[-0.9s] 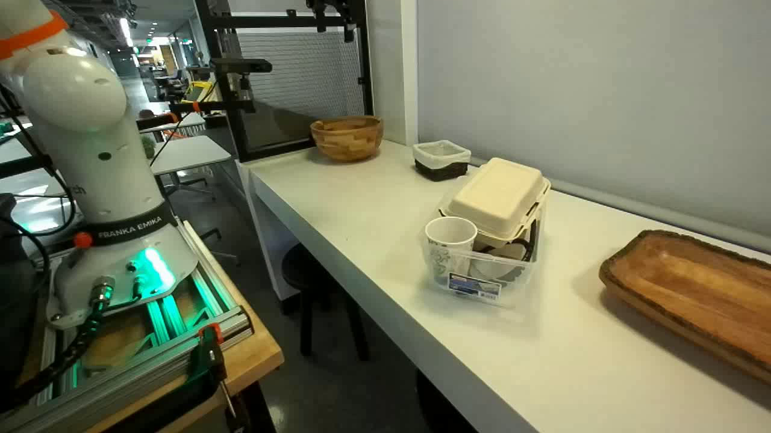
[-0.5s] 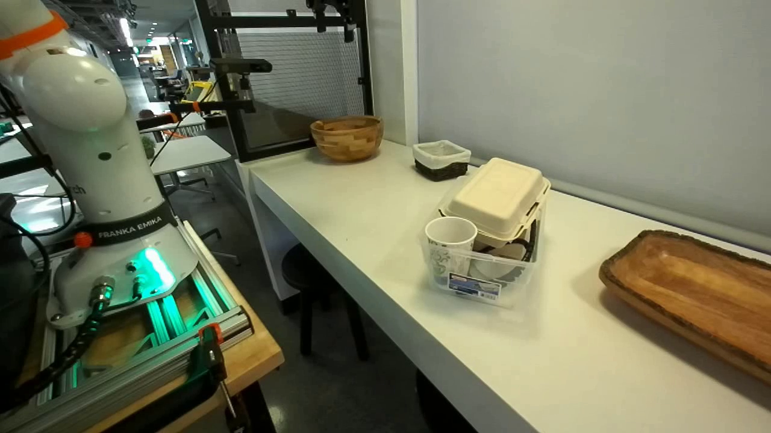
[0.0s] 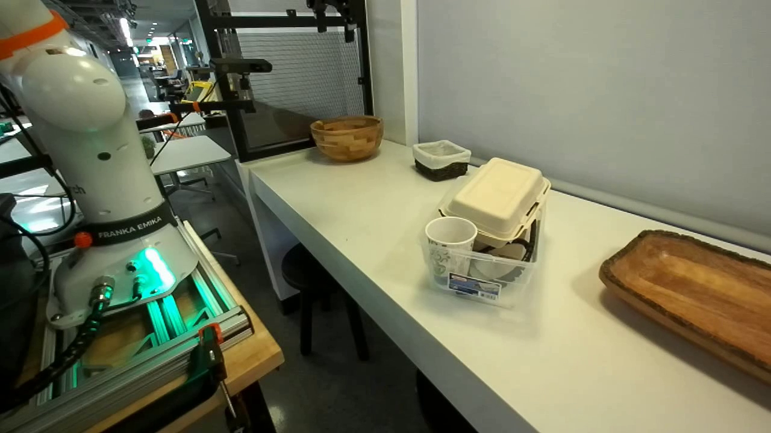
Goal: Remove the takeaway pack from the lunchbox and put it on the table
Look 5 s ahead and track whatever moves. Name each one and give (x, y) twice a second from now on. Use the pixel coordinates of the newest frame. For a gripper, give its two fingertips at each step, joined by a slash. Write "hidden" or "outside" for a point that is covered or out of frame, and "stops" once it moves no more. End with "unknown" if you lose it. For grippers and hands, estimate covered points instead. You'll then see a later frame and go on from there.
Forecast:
gripper: (350, 42)/(324, 33) (383, 64)/(357, 60) (439, 90)/(410, 99) (468, 113)/(443, 128) (478, 133)/(454, 147) (485, 132)/(462, 147) (496, 140)/(477, 160) (492, 154)/(478, 171) (494, 159)/(485, 170) (491, 152)/(482, 166) (487, 160)/(480, 172)

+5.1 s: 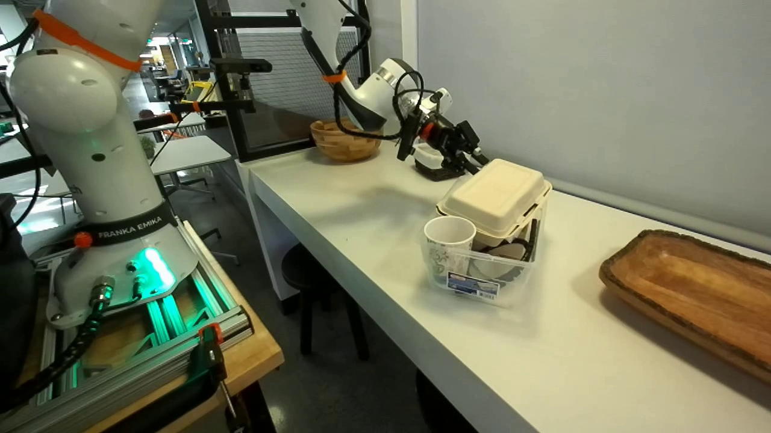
beige clamshell takeaway pack: (496, 203) (497, 204) (501, 190) (498, 137) (498, 123) (498, 120) (498, 117) (496, 139) (495, 165) (494, 185) (494, 185)
gripper: (487, 162)/(481, 173) (486, 172)/(485, 173) (489, 162)/(489, 163) (484, 110)/(483, 111) (450, 118)/(450, 119) (455, 115)/(454, 116) (458, 112)/(458, 113) (466, 132)/(466, 133) (471, 141)/(469, 149) (457, 123)/(447, 144) (432, 95)/(414, 118)

